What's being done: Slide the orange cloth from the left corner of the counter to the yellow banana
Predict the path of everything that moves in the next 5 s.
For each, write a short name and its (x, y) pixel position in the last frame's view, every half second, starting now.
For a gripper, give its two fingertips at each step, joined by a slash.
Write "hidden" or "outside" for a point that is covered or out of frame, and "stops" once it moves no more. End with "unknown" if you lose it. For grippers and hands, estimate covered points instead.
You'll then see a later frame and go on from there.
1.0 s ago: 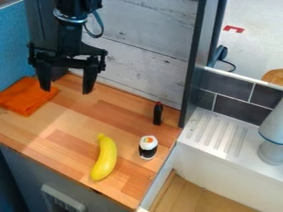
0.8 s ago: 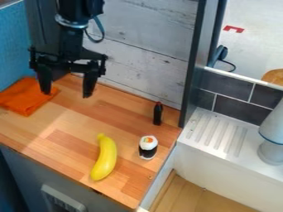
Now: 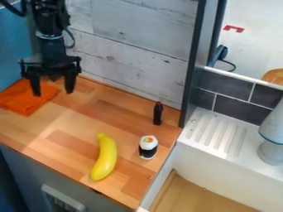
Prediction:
orange cloth: (26, 96) (26, 96) (26, 96) (26, 96) (26, 96) (26, 96) (25, 98) (24, 103) (34, 109) (49, 114) (62, 118)
black robot gripper: (38, 96)/(69, 93) (11, 86)/(41, 80) (34, 88)/(56, 80) (41, 90)/(64, 83) (24, 94)/(47, 86) (25, 94)/(46, 87) (26, 104)/(46, 95) (25, 109)/(46, 101) (36, 115)/(57, 107) (49, 121)/(73, 113) (60, 120)/(84, 112)

